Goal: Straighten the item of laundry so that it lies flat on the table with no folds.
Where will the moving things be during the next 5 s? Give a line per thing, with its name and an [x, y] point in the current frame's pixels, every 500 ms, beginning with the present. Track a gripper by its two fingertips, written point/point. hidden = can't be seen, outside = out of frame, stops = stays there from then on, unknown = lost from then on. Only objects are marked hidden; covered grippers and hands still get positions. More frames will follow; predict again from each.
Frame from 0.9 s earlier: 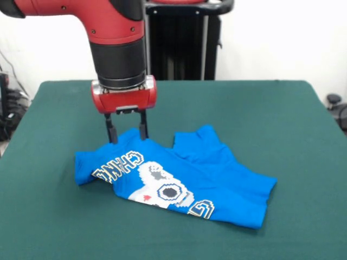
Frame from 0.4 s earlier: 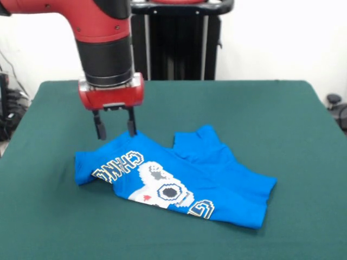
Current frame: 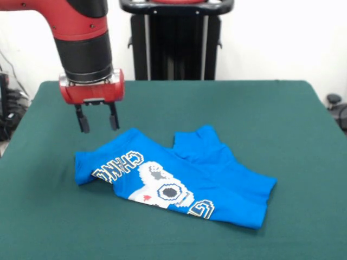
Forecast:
gripper: [122, 133]/[100, 135] [110, 130]/[88, 131] [113, 130]/[91, 131] [116, 127]/[93, 128] [109, 123]/[86, 123] [104, 116]/[83, 114] [100, 116]/[81, 110] [82, 118]/[68, 108] [70, 116]/[57, 107] [77, 122]/[65, 112] [83, 121]/[71, 112]

